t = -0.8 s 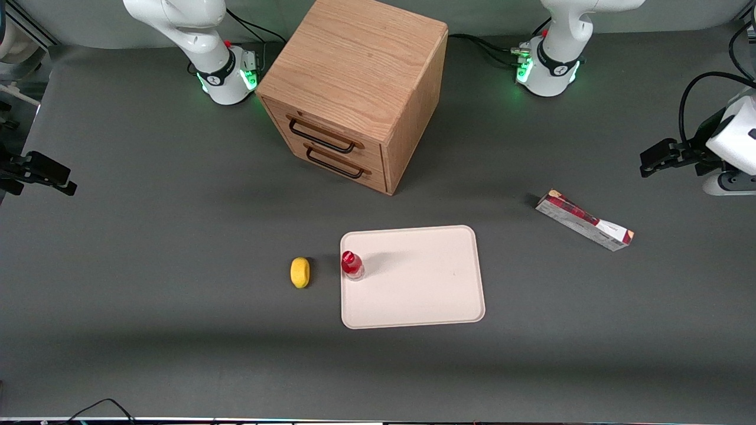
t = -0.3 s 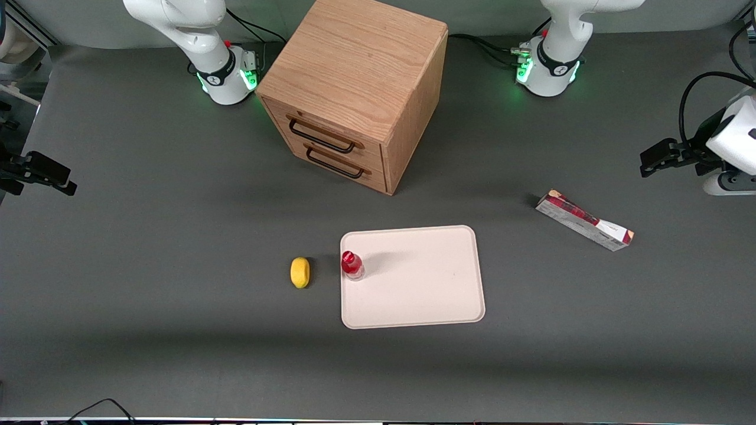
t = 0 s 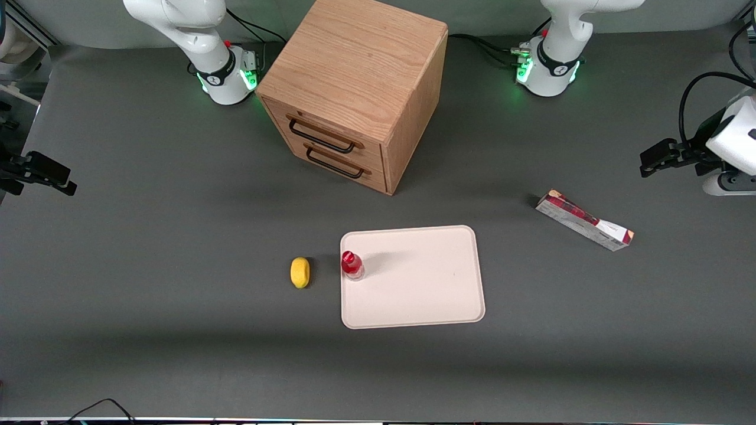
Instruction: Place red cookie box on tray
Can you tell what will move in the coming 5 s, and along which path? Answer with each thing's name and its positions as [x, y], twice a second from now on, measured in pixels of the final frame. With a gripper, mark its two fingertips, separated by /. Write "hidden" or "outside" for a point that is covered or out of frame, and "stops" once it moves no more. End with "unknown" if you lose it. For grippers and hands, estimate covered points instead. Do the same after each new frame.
gripper: [644, 173]/[695, 171] [644, 173]/[695, 171] [643, 174]/[693, 169] [629, 174]/[669, 152] [624, 187]/[661, 163] [607, 206]/[638, 185] [589, 221]/[618, 203] [584, 222]/[611, 206] [576, 226]/[601, 211] [579, 224]/[591, 217] [583, 221]/[587, 219]

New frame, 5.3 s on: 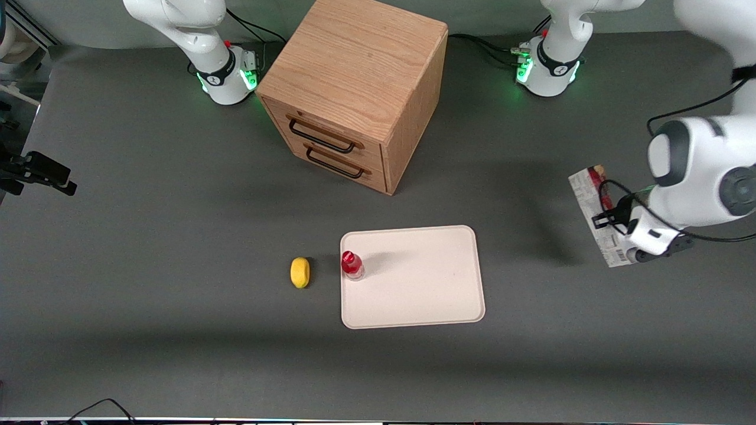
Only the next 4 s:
red cookie box: [604, 216] [647, 180] [586, 206] [545, 228] [504, 250] [465, 270] stops
gripper: [597, 219]/[601, 218] [632, 182]/[638, 181] [572, 211]/[578, 211] [483, 249]/[488, 249] [469, 270]/[473, 270] [460, 272]/[464, 272] [454, 274]/[474, 274] [453, 278]/[487, 278] [512, 241]/[555, 245]

